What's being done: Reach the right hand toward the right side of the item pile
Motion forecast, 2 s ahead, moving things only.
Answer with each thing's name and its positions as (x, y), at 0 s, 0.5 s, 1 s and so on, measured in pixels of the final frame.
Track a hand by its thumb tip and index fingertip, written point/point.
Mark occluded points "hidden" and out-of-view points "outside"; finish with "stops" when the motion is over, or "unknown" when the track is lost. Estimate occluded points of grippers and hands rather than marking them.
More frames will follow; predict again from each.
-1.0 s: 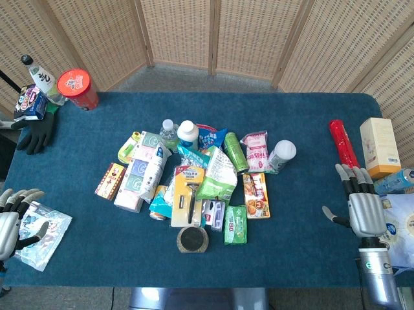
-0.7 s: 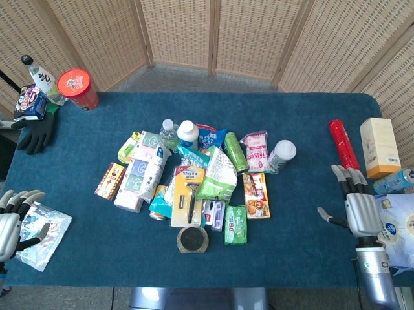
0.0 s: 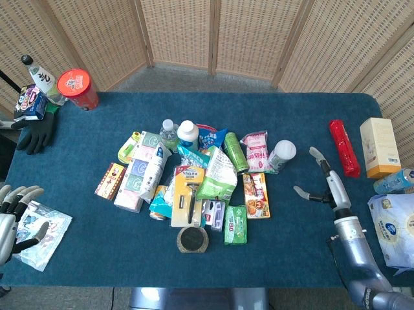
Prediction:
left robot hand: (47, 222)/(43, 190) (50, 224)/(47, 191) (49, 227)/(46, 194) (43, 229)/(39, 197) (42, 234)/(39, 201)
right robot hand: (294, 187)/(310, 149) (288, 172)/(303, 138) (280, 165)/(295, 134) (279, 164)/(280, 141) (284, 162)/(280, 141)

